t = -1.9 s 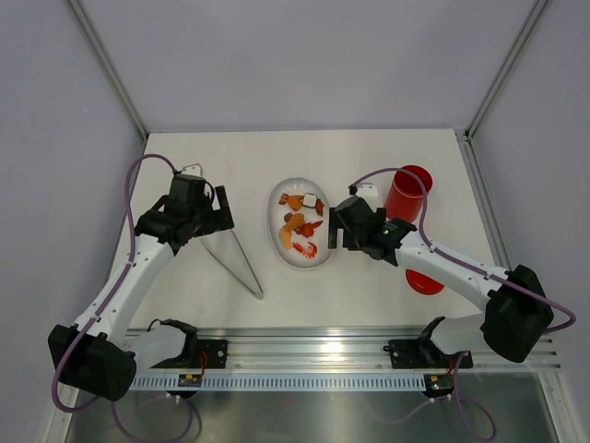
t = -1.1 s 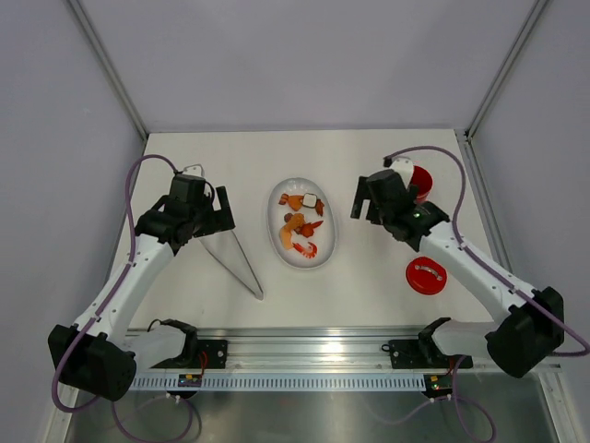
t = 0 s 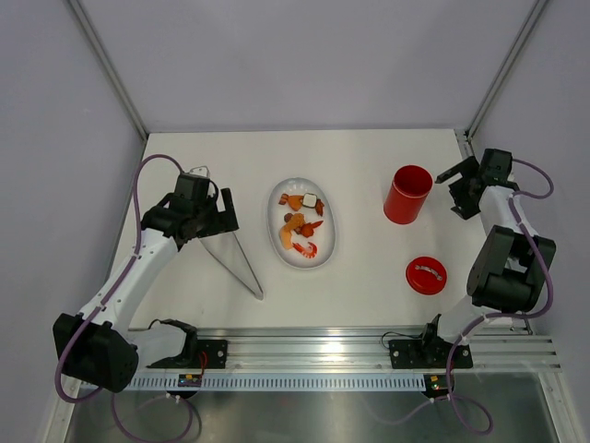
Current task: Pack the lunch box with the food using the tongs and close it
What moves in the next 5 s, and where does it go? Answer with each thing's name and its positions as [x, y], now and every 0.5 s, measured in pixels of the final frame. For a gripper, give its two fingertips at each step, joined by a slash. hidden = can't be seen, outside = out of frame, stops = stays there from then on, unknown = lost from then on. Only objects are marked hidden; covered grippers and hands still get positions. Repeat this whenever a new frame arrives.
red cylindrical lunch box: [407, 194] [386, 193] [369, 192] stops
metal tongs: [228, 251] [228, 251] [228, 251] [228, 251] [228, 251] [236, 237] [238, 230] [238, 229] [237, 229] [232, 230] [225, 212]
left gripper: [171, 196]/[225, 190] [174, 197]/[227, 193] [177, 199]/[227, 197] [208, 249]/[249, 238] [212, 260]/[251, 245] [217, 228]/[255, 220] [214, 217]/[253, 211] [219, 234]/[257, 226] [221, 236]/[253, 228] [227, 231]/[239, 228] [219, 213]/[232, 212]
right gripper: [436, 181]/[454, 210] [408, 193]/[421, 220] [392, 192]/[408, 220] [408, 181]/[428, 208] [411, 183]/[434, 208] [410, 187]/[433, 212] stops

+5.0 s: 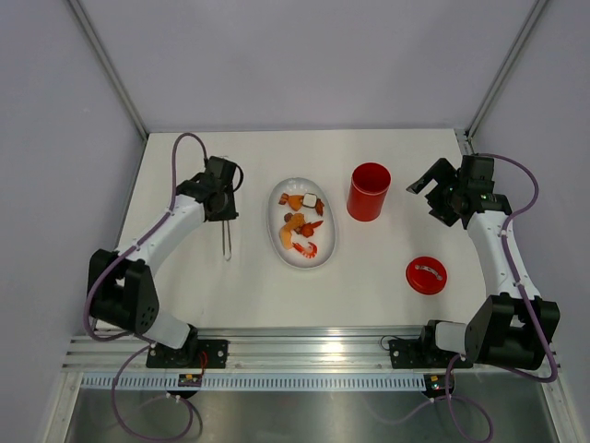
metal tongs: [225, 210] [222, 206] [224, 205] [262, 220] [280, 227] [281, 226] [281, 228] [280, 222] [301, 200] [336, 179] [334, 183]
orange fried nugget: [296, 221] [296, 221] [296, 221] [296, 221] [296, 221] [296, 221] [297, 221] [297, 214] [320, 191] [359, 172] hidden
left gripper: [218, 211]/[231, 210] [214, 208]/[231, 209] [215, 208]/[233, 209] [254, 214]/[269, 219] [272, 221]/[286, 227] [274, 221]/[288, 227] [275, 223]/[286, 228] [274, 218]/[285, 223] [293, 196]/[304, 202] [327, 177]/[336, 182] [325, 181]/[335, 187]

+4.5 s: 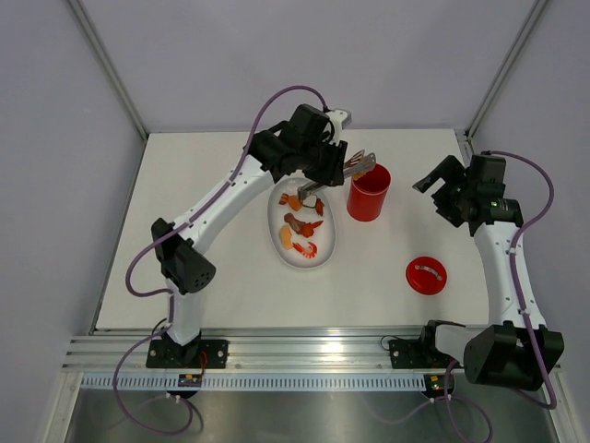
metal tongs: [338, 177] [334, 184] [330, 190] [326, 197] [321, 204] [317, 210] [313, 217] [309, 224] [305, 230] [300, 237] [280, 228]
left gripper: [329, 175]/[338, 181] [325, 182]/[335, 187] [321, 189]/[331, 194] [317, 195]/[327, 201] [313, 202]/[323, 207] [310, 208]/[320, 214] [306, 215]/[316, 221] [302, 222]/[312, 227] [298, 228]/[309, 234] [294, 235]/[305, 240] [273, 228]/[286, 231]

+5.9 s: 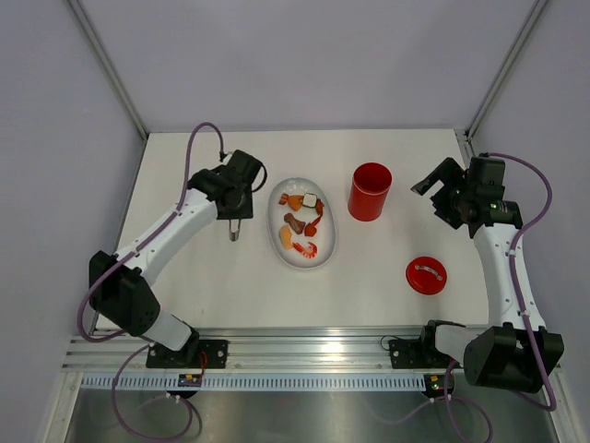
metal tongs: [236, 205] [230, 226] [230, 225] [230, 225] [230, 223] [230, 221] [231, 222] [232, 212] [253, 212] [272, 205] [274, 203]
left gripper: [229, 209]/[244, 209] [222, 227]/[241, 225] [215, 229]/[248, 221] [214, 231]/[246, 222] [215, 230]/[244, 222] [221, 228]/[245, 220] [225, 227]/[240, 223] [227, 215]/[238, 214] [244, 212]/[259, 214] [263, 205]/[278, 208] [265, 204]/[280, 207]

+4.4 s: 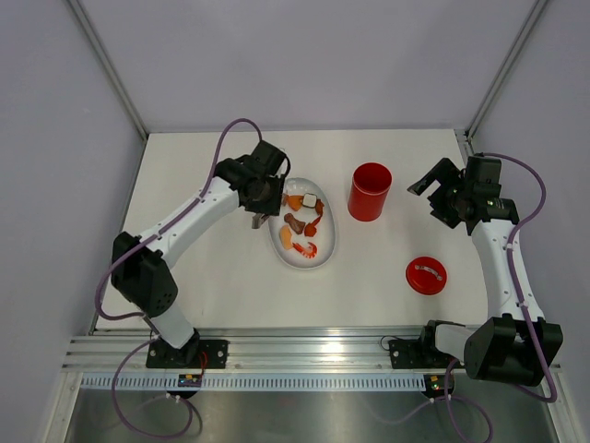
metal tongs: [271, 205] [273, 203] [277, 207] [277, 209] [277, 209] [272, 202] [311, 187] [337, 191] [343, 192] [320, 186] [293, 187]
small reddish-brown meat piece: [283, 198] hidden hidden hidden hidden hidden [347, 165] [362, 173] hidden hidden hidden
left gripper: [263, 205]/[277, 208] [265, 204]/[280, 207] [269, 208]/[282, 211] [271, 207]/[282, 211] [271, 207]/[282, 210] [266, 201]/[278, 205] [301, 189]/[313, 193] [327, 189]/[338, 194] [334, 189]/[347, 195] [309, 186]/[323, 191] [282, 187]/[297, 192]

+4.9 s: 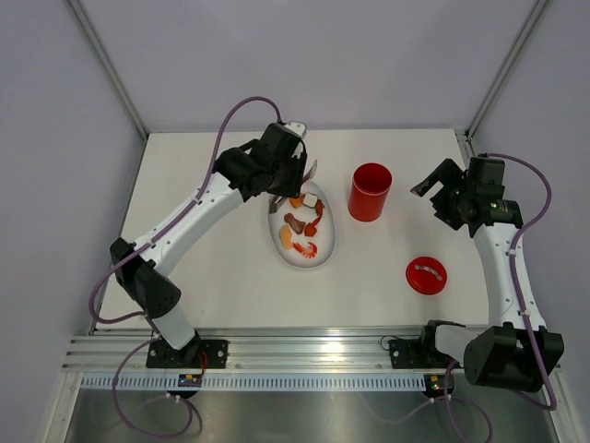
metal tongs: [293, 186] [292, 192] [290, 197] [289, 202] [286, 202] [283, 203] [286, 196] [301, 184] [332, 183] [337, 184] [325, 179]
orange chicken wing: [296, 198] [296, 198] [297, 198] [297, 197] [298, 196] [299, 194] [308, 183] [327, 167] [362, 170] [365, 183] hidden
left gripper: [282, 186]/[297, 191] [280, 192]/[295, 196] [279, 198]/[293, 201] [277, 203]/[291, 206] [276, 202]/[288, 205] [273, 201]/[285, 204] [277, 195]/[288, 199] [290, 185]/[301, 189] [323, 182]/[334, 187] [328, 181]/[341, 189] [314, 179]/[327, 185]

